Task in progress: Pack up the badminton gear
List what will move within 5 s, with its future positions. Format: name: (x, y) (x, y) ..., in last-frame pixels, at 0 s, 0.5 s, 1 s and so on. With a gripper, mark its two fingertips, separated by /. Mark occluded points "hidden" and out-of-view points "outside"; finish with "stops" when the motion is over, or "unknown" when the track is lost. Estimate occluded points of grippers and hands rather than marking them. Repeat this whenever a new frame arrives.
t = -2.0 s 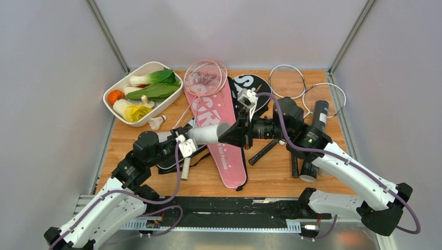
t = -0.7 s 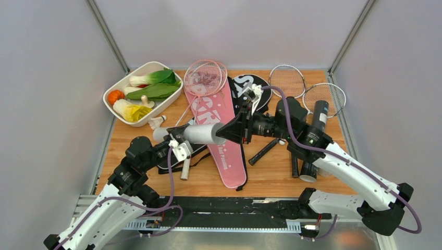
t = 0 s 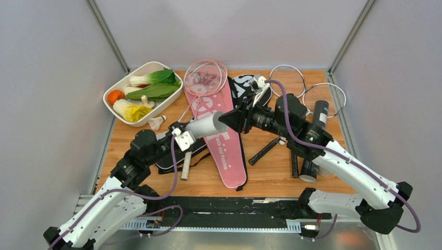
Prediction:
white shuttlecock tube: (191, 130) (193, 115) (202, 119) (206, 125) (240, 109) (262, 102) (266, 108) (269, 113) stops
black shuttlecock tube: (315, 141) (315, 141) (315, 141) (315, 141) (315, 141) (315, 141) (315, 141) (315, 141) (314, 141) (312, 138) (309, 117)
round translucent tube lid: (308, 179) (308, 179) (308, 179) (308, 179) (308, 179) (308, 179) (307, 178) (307, 178) (306, 178) (306, 176) (298, 161)
robot's left gripper: (192, 124)/(199, 136) (191, 110)/(201, 120) (205, 114)/(212, 122) (211, 123)/(217, 131) (206, 122)/(214, 133) (194, 125)/(204, 137) (190, 124)/(201, 136) stops
robot's right gripper: (219, 118)/(221, 116) (231, 118)/(244, 105) (215, 121)/(224, 105) (200, 112)/(207, 103) (228, 91)/(234, 89) (276, 85)/(282, 92) (281, 90)/(290, 100) (304, 91)/(321, 101) (313, 108)/(332, 116) (309, 119)/(321, 124) (316, 97)/(329, 103)

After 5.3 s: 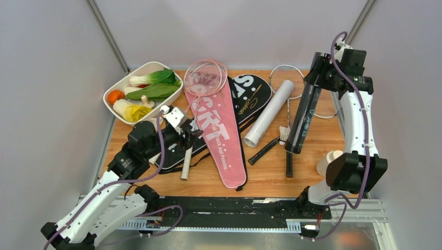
black shuttlecock tube: (307, 103) (269, 120) (231, 137) (226, 144) (227, 144) (222, 139) (207, 127) (203, 124) (200, 125) (195, 126) (190, 128)
round translucent tube lid: (293, 151) (270, 169) (248, 188) (251, 191) (257, 185) (259, 172) (251, 133) (239, 115) (235, 115) (230, 114) (227, 114)
robot's left gripper: (194, 121)/(203, 131) (203, 118)/(207, 134) (230, 148)/(226, 159) (236, 153)/(227, 162) (241, 151)/(231, 159) (235, 142)/(229, 153) (212, 115)/(216, 130) (204, 117)/(212, 132) (201, 119)/(209, 134) (199, 116)/(208, 130) (193, 118)/(202, 132)
robot's right gripper: (308, 79)/(321, 83) (258, 89)/(265, 91) (216, 112)/(221, 114) (207, 120)/(211, 123) (205, 123)/(210, 125) (211, 110)/(219, 115) (247, 90)/(256, 88) (246, 108)/(249, 104) (237, 113)/(237, 113) (239, 107)/(239, 107) (253, 94)/(254, 93)

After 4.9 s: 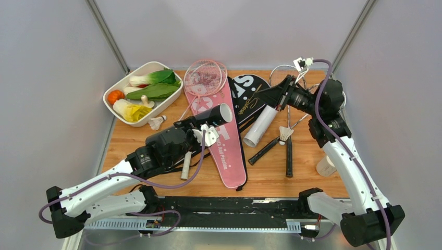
black shuttlecock tube: (189, 127) (194, 130) (197, 131) (197, 130) (192, 129) (184, 122) (176, 113) (177, 114) (182, 122) (184, 127) (185, 127)
round translucent tube lid: (226, 113) (229, 116) (231, 117) (236, 110) (246, 105) (257, 133) (265, 169) (263, 177) stops
white feather shuttlecock: (285, 135) (285, 135) (285, 135) (285, 135) (285, 135) (285, 135) (285, 135) (285, 135) (285, 135) (285, 136) (277, 105)
robot's left gripper: (192, 118)/(201, 132) (197, 121)/(205, 136) (198, 123)/(205, 137) (198, 118)/(206, 133) (192, 118)/(201, 133) (179, 109)/(192, 120) (171, 104)/(187, 112) (171, 102)/(187, 110) (178, 115)/(192, 125) (182, 116)/(195, 127) (183, 116)/(196, 127)
robot's right gripper: (255, 93)/(255, 93) (234, 107)/(237, 105) (231, 111)/(231, 111) (239, 104)/(239, 104) (254, 97)/(254, 97) (269, 143)/(269, 143) (272, 168)/(273, 169) (269, 152)/(279, 155) (276, 121)/(288, 122) (278, 127)/(287, 128) (283, 115)/(283, 115)

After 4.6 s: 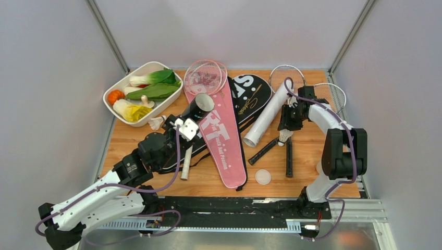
black shuttlecock tube: (184, 127) (186, 127) (193, 133) (195, 134) (193, 136) (192, 138) (196, 131) (198, 119) (201, 110) (208, 115) (232, 102)
white feather shuttlecock: (285, 136) (275, 98) (252, 78) (223, 103) (218, 107) (215, 111) (212, 103) (197, 86) (174, 72) (174, 77) (207, 55)
robot's left gripper: (182, 116)/(195, 127) (184, 114)/(197, 125) (195, 119)/(206, 132) (197, 122)/(207, 136) (196, 122)/(206, 137) (197, 124)/(206, 138) (195, 121)/(206, 135) (193, 110)/(207, 120) (194, 99)/(205, 106) (193, 104)/(204, 109) (194, 111)/(207, 118)
robot's right gripper: (279, 129)/(285, 129) (282, 100)/(282, 100) (252, 78)/(252, 78) (222, 104)/(222, 104) (216, 111)/(216, 111) (211, 118)/(213, 114) (213, 116)/(223, 104) (233, 120)/(244, 101) (211, 137)/(219, 119) (210, 139)/(215, 125) (233, 123)/(242, 112)

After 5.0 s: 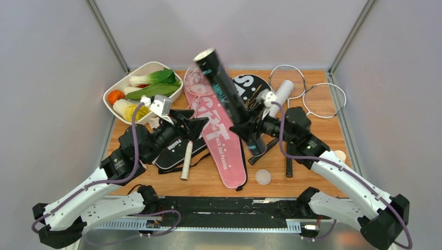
black shuttlecock tube: (231, 102) (250, 94) (262, 91) (269, 92) (277, 92) (261, 101) (242, 111) (243, 114) (244, 116) stops
white feather shuttlecock: (205, 56) (237, 41) (256, 36) (265, 38) (276, 38) (243, 64) (207, 90) hidden hidden hidden hidden
white feather shuttlecock: (157, 122) (157, 122) (157, 122) (157, 122) (157, 122) (162, 108) (169, 97) (177, 106) (184, 112) (190, 115) (194, 117)
robot's left gripper: (195, 110)/(208, 117) (172, 103)/(186, 105) (150, 120)/(158, 116) (152, 129)/(158, 124) (157, 121)/(160, 119) (159, 106)/(159, 106) (171, 106)/(171, 106) (177, 111)/(177, 111) (181, 118)/(181, 118) (189, 118)/(189, 118) (194, 117)/(194, 117)
robot's right gripper: (230, 128)/(238, 116) (244, 118)/(252, 105) (252, 121)/(260, 107) (256, 124)/(265, 109) (262, 124)/(272, 109) (255, 126)/(266, 113) (249, 127)/(257, 112) (255, 122)/(261, 108) stops

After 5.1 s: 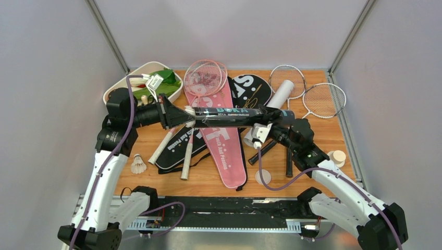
black shuttlecock tube: (243, 117) (242, 117) (239, 115) (236, 117) (235, 117) (234, 117) (232, 115) (232, 111) (231, 107) stops
white feather shuttlecock: (194, 117) (194, 116) (193, 113) (189, 117) (190, 116) (190, 113) (189, 109) (189, 102) (188, 97) stops
robot's left gripper: (195, 117)/(195, 117) (200, 116)/(200, 116) (192, 111)/(197, 112) (183, 107)/(185, 107) (194, 114)/(194, 114) (187, 102)/(191, 101) (150, 102)/(158, 99) (127, 139)/(131, 129) (128, 177)/(127, 165) (133, 169)/(131, 160) (135, 160)/(135, 160)
robot's right gripper: (252, 121)/(258, 107) (250, 121)/(255, 106) (247, 119)/(254, 105) (245, 121)/(251, 107) (244, 123)/(250, 108) (243, 121)/(249, 106) (242, 122)/(248, 108) (241, 118)/(248, 103) (241, 118)/(248, 102) (241, 115)/(248, 100) (241, 115)/(248, 99)

